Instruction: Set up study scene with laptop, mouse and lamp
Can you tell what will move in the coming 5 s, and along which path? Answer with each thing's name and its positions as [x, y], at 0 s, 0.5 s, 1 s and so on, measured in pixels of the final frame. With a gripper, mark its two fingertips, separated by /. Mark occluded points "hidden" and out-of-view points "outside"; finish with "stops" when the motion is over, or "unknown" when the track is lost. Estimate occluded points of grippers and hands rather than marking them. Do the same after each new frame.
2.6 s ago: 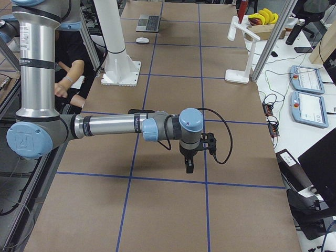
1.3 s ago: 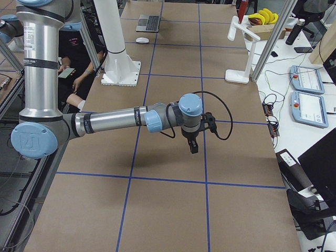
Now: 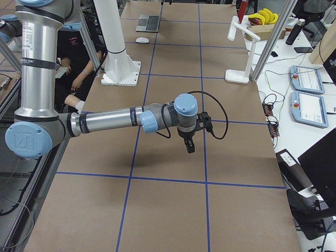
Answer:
grey laptop: [150, 23] [150, 23] [150, 23] [150, 23] [150, 23] [150, 23] [150, 23] [150, 22] [151, 22] [153, 21] [159, 21]
robot's left gripper: [166, 1]/[159, 2] [165, 4]/[157, 4] [164, 7]/[155, 6] [164, 7]/[155, 6] [164, 7]/[156, 6] [164, 7]/[157, 6] [162, 5]/[157, 4] [160, 5]/[159, 5] [161, 3]/[160, 3] [161, 2]/[161, 2] outside

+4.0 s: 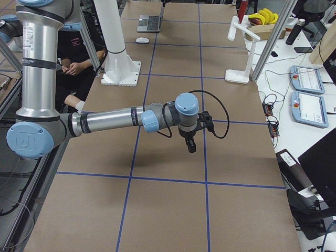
grey laptop: [151, 22] [154, 21] [160, 21] [171, 24] [178, 32] [184, 39] [190, 46] [195, 51] [198, 53] [201, 55] [201, 56]
robot's left gripper: [161, 3]/[160, 3] [161, 2]/[161, 2] outside outside [187, 5]/[186, 5] [191, 15]/[191, 15] [199, 18]/[199, 18] [203, 26]/[202, 26] [206, 32]/[206, 32] [208, 34]/[207, 34] [210, 33]/[205, 34]
robot's right gripper: [185, 134]/[191, 150] [185, 134]/[191, 150] [185, 130]/[191, 146] [184, 125]/[190, 141] stops

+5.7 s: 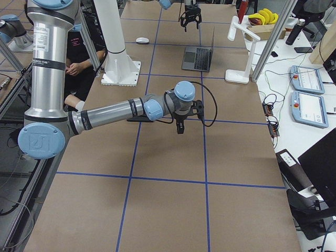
black mouse pad: [141, 115] [141, 115] [141, 115] [141, 115] [141, 115] [141, 115] [141, 115] [141, 115] [142, 115] [146, 113] [152, 111]
robot's left gripper: [191, 25]/[181, 28] [174, 27]/[169, 32] [162, 26]/[159, 31] [160, 23]/[157, 29] [160, 23]/[157, 28] [160, 22]/[157, 28] [160, 21]/[157, 27] stops
robot's right gripper: [175, 113]/[176, 127] [159, 109]/[160, 123] [148, 108]/[148, 121] [142, 110]/[142, 123] [138, 112]/[139, 123] [135, 113]/[136, 124] [135, 114]/[135, 123] [134, 117]/[134, 124] [134, 120]/[134, 122] [137, 119]/[137, 120] [143, 113]/[143, 114]

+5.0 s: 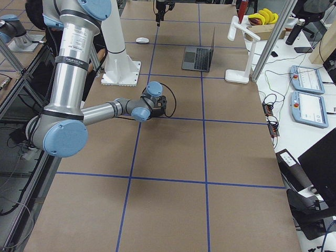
black mouse pad: [152, 111] [167, 102] [182, 94] [192, 84] [197, 77] [198, 74] [194, 75] [181, 84] [174, 93] [172, 96] [172, 96]
robot's left gripper: [160, 19]/[156, 24] [159, 18]/[156, 24] [158, 18]/[157, 24] [156, 17]/[156, 23] [153, 18]/[153, 24] [151, 19]/[150, 25] [151, 20]/[150, 26] [151, 20]/[150, 26] [152, 22]/[151, 29] [151, 26]/[150, 32] [149, 29]/[147, 35]
robot's right gripper: [143, 114]/[143, 114] [156, 104]/[156, 104] [173, 94]/[173, 94] [185, 76]/[185, 76] [189, 70]/[190, 71] [192, 67]/[192, 67] [191, 62]/[191, 62] [189, 60]/[190, 61] [190, 58]/[194, 66] [195, 67]/[201, 76] [195, 65]/[202, 74]

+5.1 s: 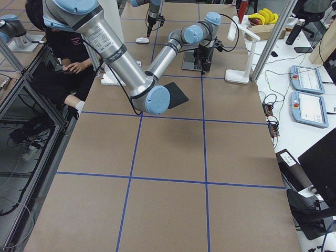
robot's left gripper: [148, 29]/[146, 35] [147, 32]/[145, 38] [146, 33]/[143, 39] [144, 33]/[142, 39] [143, 34]/[141, 39] [142, 35]/[140, 41] [141, 35]/[139, 41] stops

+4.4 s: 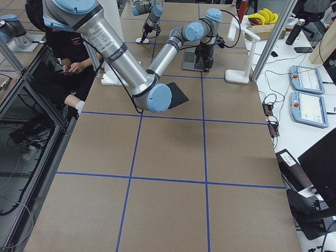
white computer mouse: [142, 40] [147, 39] [151, 38] [159, 40] [171, 47] [176, 53] [180, 60] [179, 70] [177, 80] hidden hidden
robot's left gripper: [140, 37]/[139, 41] [140, 37]/[139, 41] [143, 36]/[142, 39] [154, 36]/[154, 38] [169, 43]/[169, 45] [177, 50]/[177, 52] [179, 58]/[179, 61] [177, 71]/[177, 75] [175, 77]/[175, 81] [174, 77]/[174, 82] [178, 65]/[177, 71]
robot's right gripper: [197, 63]/[205, 72] [197, 64]/[205, 72] [197, 64]/[205, 73] [200, 70]/[207, 80] [207, 80]/[214, 90] [211, 91]/[216, 103] [215, 106]/[220, 119] [218, 112]/[224, 126] [219, 113]/[225, 127] [219, 112]/[224, 127] [216, 114]/[221, 129]

